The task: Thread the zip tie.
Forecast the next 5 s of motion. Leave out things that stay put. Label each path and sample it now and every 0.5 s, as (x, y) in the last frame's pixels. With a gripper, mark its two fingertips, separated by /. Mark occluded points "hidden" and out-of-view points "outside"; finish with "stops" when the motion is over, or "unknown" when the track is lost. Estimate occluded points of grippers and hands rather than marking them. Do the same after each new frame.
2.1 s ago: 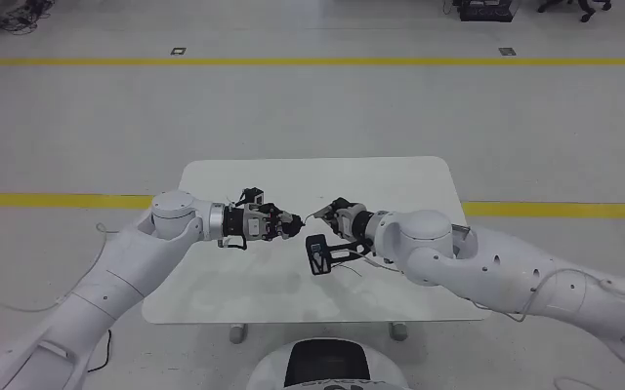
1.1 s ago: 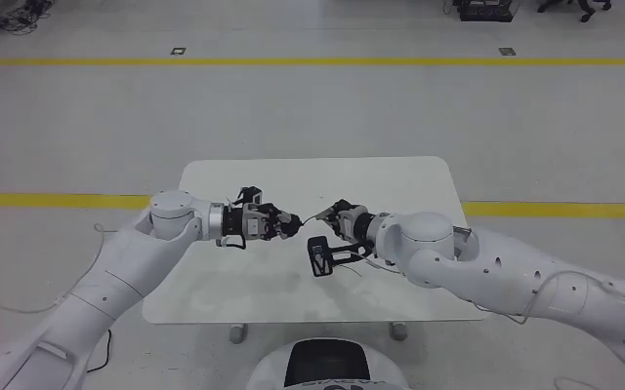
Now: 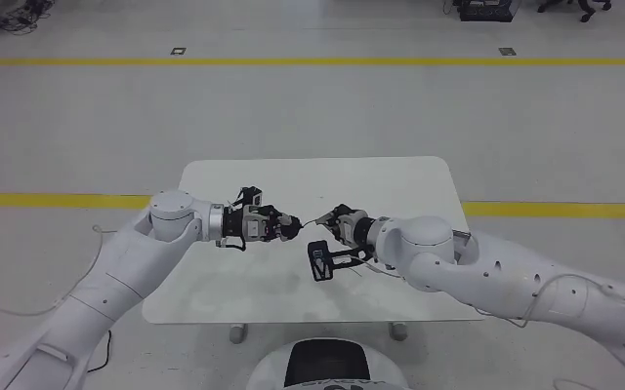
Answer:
black zip tie: (319, 221) (318, 223) (317, 224) (318, 224) (317, 224) (317, 220) (319, 217) (320, 218) (321, 220) (323, 217) (323, 208)
robot's right gripper: (321, 218)/(321, 217) (319, 221)/(319, 220) (317, 223)/(317, 223) (318, 224)/(318, 223) (317, 226)/(316, 225) (322, 240)/(315, 207) (332, 247)/(321, 191) (333, 246)/(326, 189) (334, 244)/(343, 181) (330, 247)/(344, 184) (338, 247)/(356, 185)

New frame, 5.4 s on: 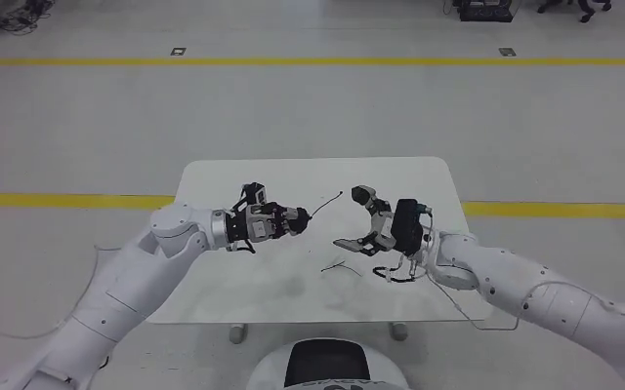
black zip tie: (325, 204) (322, 194) (317, 191) (316, 189) (315, 189) (315, 189) (315, 189) (317, 188) (323, 180) (325, 174) (327, 168)
black zip tie: (298, 220) (296, 212) (290, 210) (289, 208) (289, 208) (289, 208) (289, 209) (292, 208) (302, 204) (306, 201) (313, 197)
robot's left gripper: (308, 216)/(308, 216) (306, 208)/(306, 208) (300, 206)/(300, 205) (299, 203)/(299, 203) (299, 204)/(299, 203) (299, 204)/(299, 204) (299, 204)/(299, 204) (300, 205)/(300, 204) (312, 199)/(312, 199) (315, 192)/(315, 192) (320, 189)/(320, 188)
robot's right gripper: (335, 246)/(355, 187) (336, 235)/(359, 184) (329, 223)/(353, 181) (328, 199)/(349, 180) (347, 178)/(352, 186) (349, 180)/(349, 192) (378, 177)/(344, 215) (375, 177)/(338, 219) (390, 172)/(338, 218) (384, 170)/(333, 215) (381, 166)/(328, 210)

